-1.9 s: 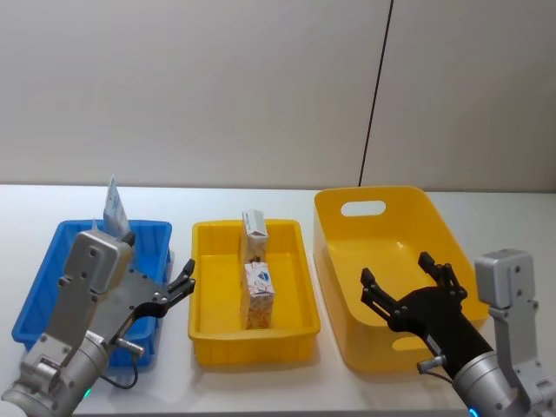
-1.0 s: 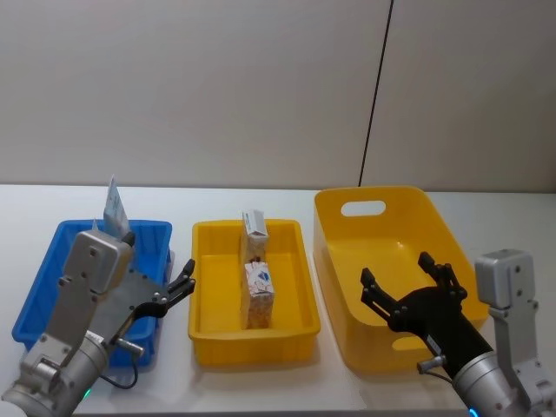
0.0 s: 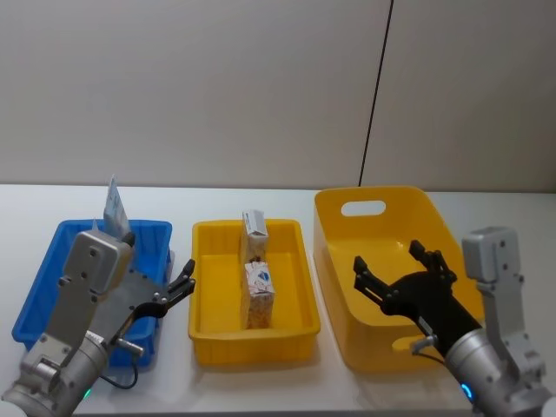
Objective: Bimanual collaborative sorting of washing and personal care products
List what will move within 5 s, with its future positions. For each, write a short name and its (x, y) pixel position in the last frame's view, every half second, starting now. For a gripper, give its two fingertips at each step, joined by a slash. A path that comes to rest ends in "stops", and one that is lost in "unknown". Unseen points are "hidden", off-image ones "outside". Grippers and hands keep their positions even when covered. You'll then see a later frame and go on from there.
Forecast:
white and orange patterned carton: (258, 295) (258, 295) (258, 295) (258, 295) (258, 295) (257, 295) (255, 292) (253, 286) (251, 280) (264, 211) (314, 183)
robot's right gripper: (357, 260)/(411, 243) (325, 251)/(377, 234) (291, 245)/(341, 231) (255, 248)/(305, 237) (231, 259)/(280, 251) (222, 268)/(271, 263) (223, 276)/(257, 274) (234, 280)/(250, 279) (242, 248)/(255, 248) (257, 185)/(270, 184) (311, 154)/(325, 154)

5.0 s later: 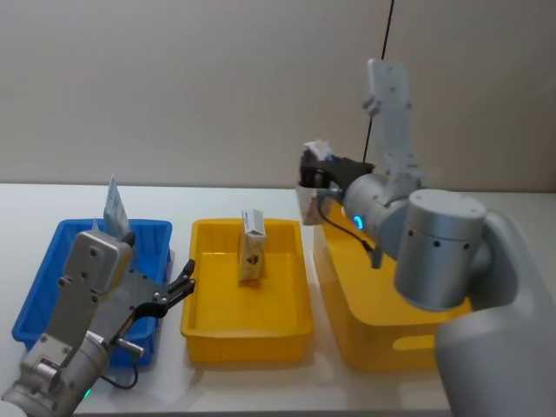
white and orange patterned carton: (314, 183) (367, 209) (396, 247) (388, 293) (410, 321) (417, 329) stops
light blue tube with white cap: (104, 278) (104, 278) (104, 278) (104, 278) (104, 278) (104, 278) (104, 278) (104, 278) (103, 272) (101, 257) (99, 242)
robot's left gripper: (135, 237)/(191, 265) (135, 237)/(191, 265) (135, 237)/(191, 265) (132, 233)/(189, 261) (110, 227)/(169, 250) (82, 239)/(141, 256) (56, 244)/(116, 256) (55, 245)/(113, 254) (78, 255)/(111, 259) (83, 259)/(102, 261) (86, 224)/(101, 227)
robot's right gripper: (311, 154)/(325, 154) (372, 177)/(386, 178) (397, 207)/(412, 207) (388, 216)/(430, 213) (386, 213)/(442, 201) (375, 210)/(430, 186) (362, 214)/(417, 185) (358, 216)/(412, 184) (357, 213)/(412, 182) (354, 210)/(409, 179) (341, 213)/(395, 180)

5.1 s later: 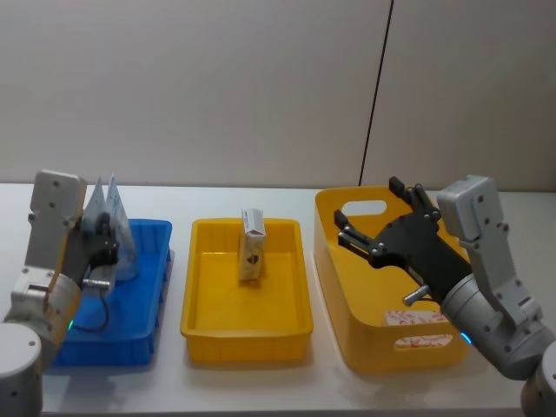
light blue tube with white cap: (98, 239) (125, 199) (169, 173) (206, 165) (225, 167) (231, 168) (233, 168) (231, 171) (225, 176) (255, 173) (309, 174)
robot's left gripper: (89, 215)/(104, 218) (113, 175)/(127, 179) (162, 146)/(176, 151) (204, 140)/(218, 146) (221, 142)/(235, 150) (226, 143)/(239, 151) (227, 143)/(240, 151) (228, 143)/(241, 151) (220, 136)/(253, 156) (208, 130)/(263, 163) (208, 130)/(263, 163)
robot's right gripper: (336, 215)/(389, 182) (310, 229)/(359, 194) (288, 245)/(330, 209) (273, 247)/(311, 208) (261, 239)/(297, 197) (242, 230)/(276, 186) (225, 226)/(255, 181) (207, 216)/(228, 179) (208, 201)/(217, 185) (237, 188)/(243, 181) (293, 184)/(300, 178)

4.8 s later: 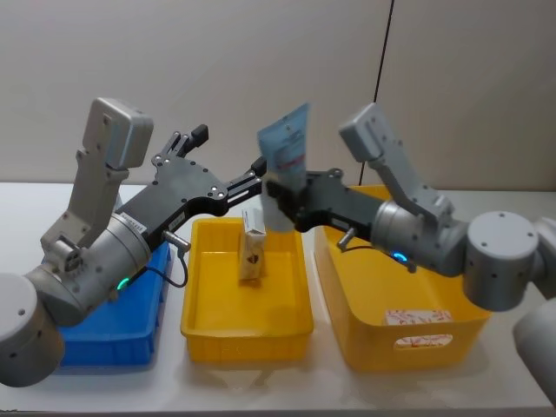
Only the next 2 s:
light blue tube with white cap: (282, 171) (350, 179) (410, 200) (414, 236) (398, 271)
robot's right gripper: (268, 184)/(274, 178) (337, 189)/(344, 184) (392, 206)/(405, 200) (394, 220)/(428, 206) (392, 221)/(435, 206)

